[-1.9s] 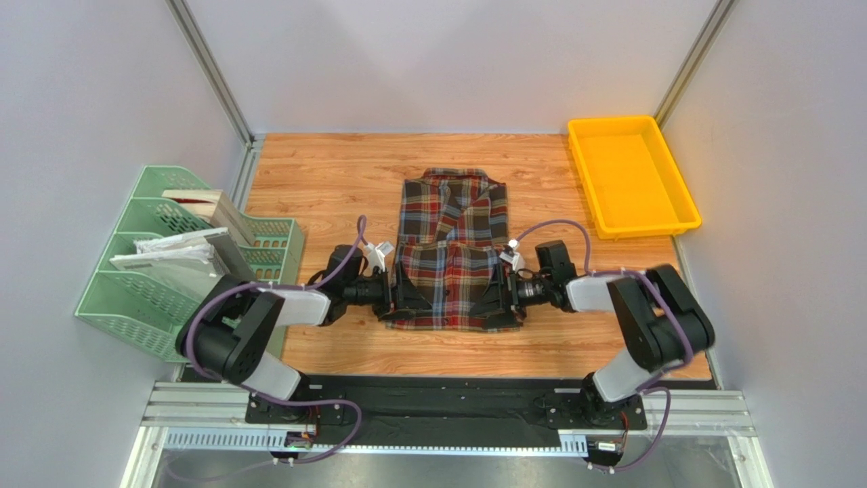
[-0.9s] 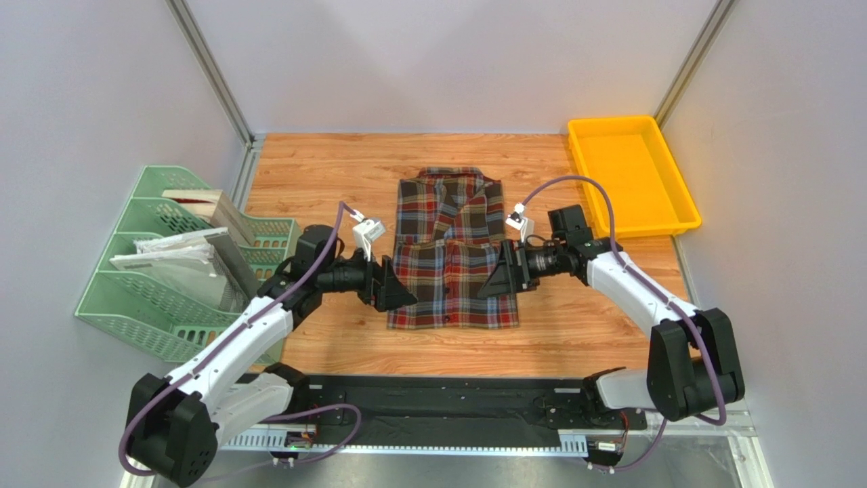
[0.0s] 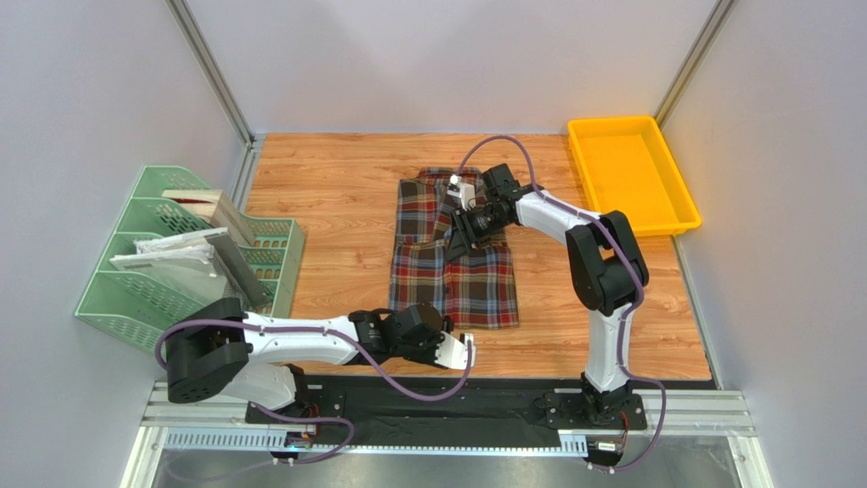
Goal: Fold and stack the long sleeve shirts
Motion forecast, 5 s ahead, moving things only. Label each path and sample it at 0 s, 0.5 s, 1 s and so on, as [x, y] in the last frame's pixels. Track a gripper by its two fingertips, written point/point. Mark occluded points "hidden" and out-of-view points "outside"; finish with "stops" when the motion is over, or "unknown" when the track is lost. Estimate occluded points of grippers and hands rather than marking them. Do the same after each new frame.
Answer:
plaid long sleeve shirt: [452, 249] [452, 245] [454, 255] [449, 279] [447, 296] [447, 306] [445, 301] stops
robot's left gripper: [436, 326]/[433, 346] [451, 315]/[449, 328] [439, 326]/[439, 326] [424, 351]/[424, 351] [422, 357]/[422, 357] [429, 334]/[429, 334] [437, 306]/[437, 306] [437, 288]/[437, 290] [405, 261]/[411, 273] [402, 274]/[408, 285] [394, 279]/[401, 289]
robot's right gripper: [446, 259]/[451, 257] [444, 262]/[448, 261] [446, 274]/[450, 273] [447, 270]/[451, 269] [446, 303]/[449, 301] [445, 331]/[448, 329] [448, 319]/[452, 316] [495, 252]/[507, 249] [501, 288]/[517, 284] [499, 311]/[510, 303] [500, 314]/[504, 311]

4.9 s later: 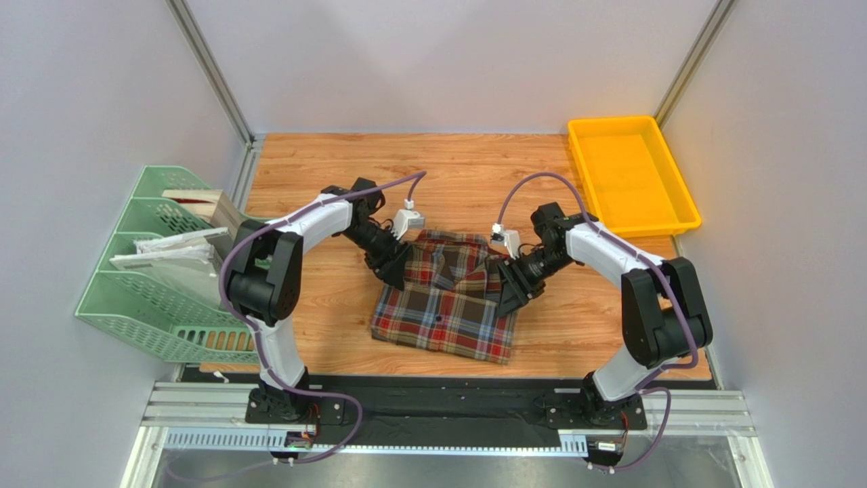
plaid long sleeve shirt: [446, 298] [446, 298] [446, 295] [446, 277] [445, 264] [438, 308] [437, 302] [441, 294] [433, 333] stops
robot's left gripper: [396, 278]/[404, 289] [393, 290]/[397, 295] [392, 296]/[392, 296] [393, 278]/[393, 278] [397, 256]/[397, 256] [386, 299]/[386, 299] [387, 258]/[387, 258] [395, 265]/[395, 265] [378, 284]/[386, 289] [427, 270]/[426, 289] [438, 286]/[433, 305]
robot's right gripper: [498, 315]/[506, 310] [502, 314]/[502, 314] [504, 310]/[504, 310] [502, 277]/[502, 277] [488, 248]/[488, 248] [495, 310]/[495, 310] [497, 274]/[497, 274] [498, 275]/[498, 275] [502, 303]/[509, 300] [458, 273]/[459, 273] [447, 284]/[448, 284]

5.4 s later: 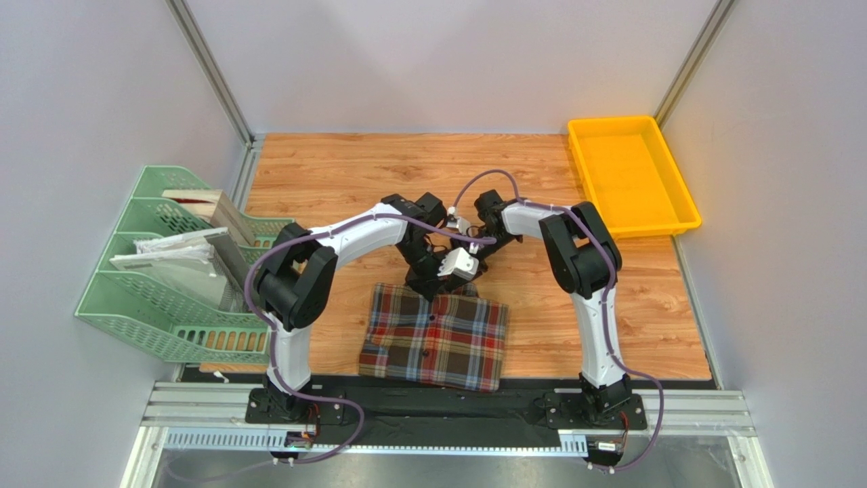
plaid long sleeve shirt: [433, 333] [435, 323] [435, 319] [435, 319] [436, 316] [444, 300] [448, 286] [444, 281] [443, 279] [447, 278] [452, 277]
robot's left gripper: [434, 300]/[434, 302] [435, 283]/[435, 283] [436, 275]/[436, 275] [404, 247]/[406, 256] [404, 282]/[410, 285] [395, 295]/[402, 296] [414, 288]/[419, 288] [402, 251]/[409, 252] [411, 295]/[419, 295] [405, 315]/[418, 303] [402, 288]/[413, 290]
robot's right gripper: [447, 289]/[447, 289] [448, 290]/[448, 290] [449, 290]/[449, 290] [487, 250]/[494, 248] [469, 305]/[475, 306] [459, 243]/[467, 240] [482, 268]/[489, 265] [475, 295]/[484, 293] [458, 291]/[471, 293] [452, 304]/[464, 316] [463, 257]/[477, 258]

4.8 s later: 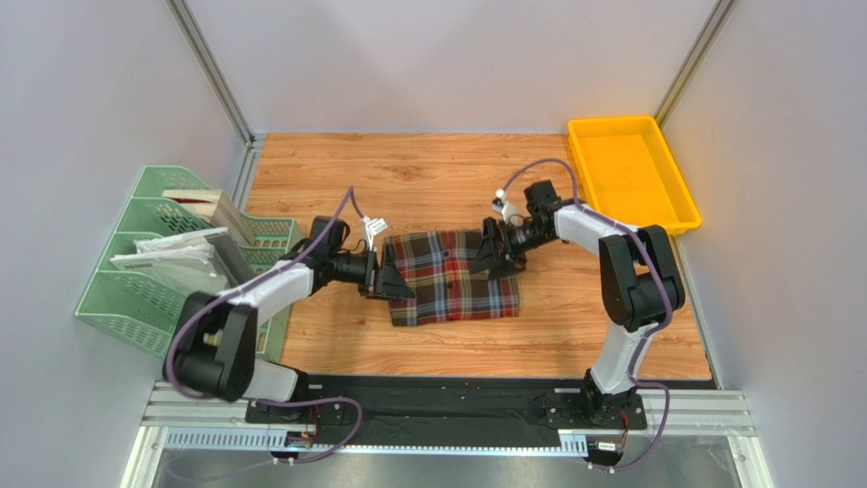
plaid long sleeve shirt: [452, 277] [452, 277] [455, 290] [460, 302] [466, 306] [465, 306] [462, 298] [462, 298] [462, 298] [439, 281] [412, 240]
robot's left gripper: [403, 299]/[415, 296] [394, 253]/[405, 259] [380, 252]/[396, 256] [391, 269]/[404, 266] [375, 250]/[389, 247] [367, 264]/[380, 258] [398, 290]/[411, 282] [417, 279]/[430, 274] [433, 281]/[440, 278] [420, 270]/[420, 270] [384, 168]/[384, 168]
robot's right gripper: [469, 272]/[486, 278] [432, 245]/[438, 247] [429, 272]/[434, 273] [469, 293]/[474, 283] [471, 300]/[495, 288] [488, 307]/[488, 278] [470, 288]/[464, 255] [474, 306]/[474, 278] [472, 306]/[473, 280] [483, 293]/[495, 270] [523, 276]/[543, 260]

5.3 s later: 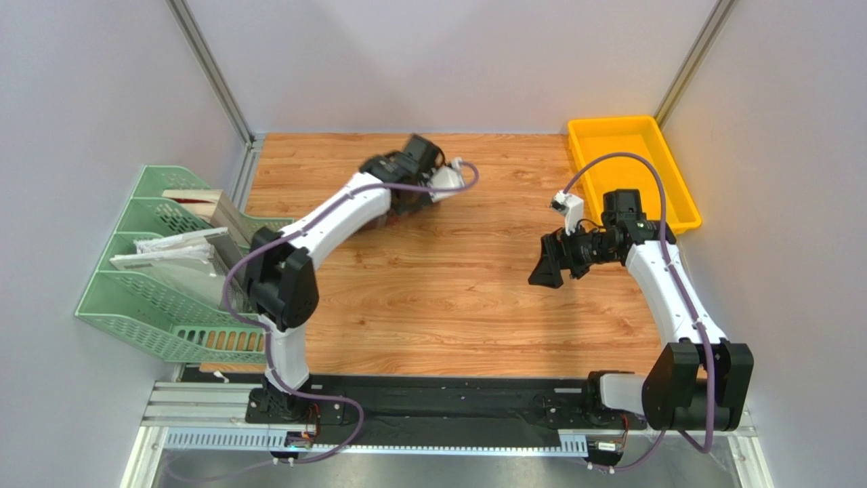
plaid long sleeve shirt: [393, 206] [402, 244] [408, 258] [420, 267] [444, 294] [428, 292] [418, 307] [444, 313] stops
robot's left gripper: [399, 199]/[399, 199] [434, 253]/[443, 276] [384, 221]/[387, 228] [418, 299]/[418, 299] [428, 249]/[430, 251] [381, 260]/[383, 263] [408, 318]/[408, 318] [450, 326]/[452, 331] [390, 296]/[394, 304] [385, 306]/[389, 313] [388, 303]/[394, 312]
robot's right gripper: [529, 281]/[549, 268] [529, 285]/[548, 273] [521, 277]/[538, 276] [521, 271]/[536, 279] [494, 251]/[513, 256] [452, 257]/[453, 257] [465, 220]/[475, 214] [511, 260]/[519, 257] [494, 278]/[501, 269] [484, 286]/[491, 275] [486, 289]/[493, 278]

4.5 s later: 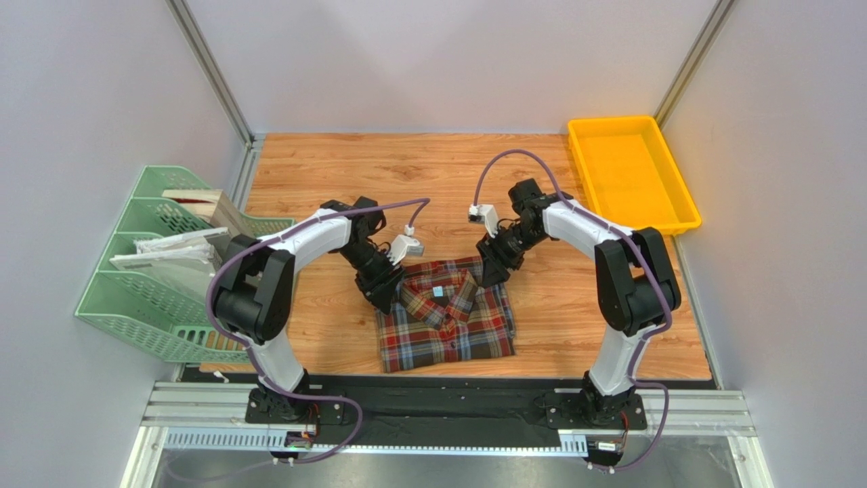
plaid long sleeve shirt: [444, 313] [444, 313] [444, 313] [444, 313] [443, 309] [442, 305] [442, 300] [444, 291] stops
robot's left gripper: [385, 306]/[389, 313] [388, 304]/[393, 312] [394, 304]/[398, 310] [396, 309]/[396, 309] [392, 292]/[392, 292] [391, 285]/[391, 285] [394, 271]/[394, 271] [395, 270]/[395, 270] [372, 229]/[394, 248] [403, 266]/[424, 292] [345, 234]/[374, 252]
robot's right gripper: [484, 286]/[491, 276] [486, 290]/[493, 278] [487, 288]/[488, 287] [487, 289]/[487, 289] [489, 279]/[489, 279] [491, 271]/[491, 271] [495, 269]/[495, 269] [495, 268]/[495, 268] [502, 234]/[524, 222] [502, 271]/[532, 258] [437, 297]/[463, 272]

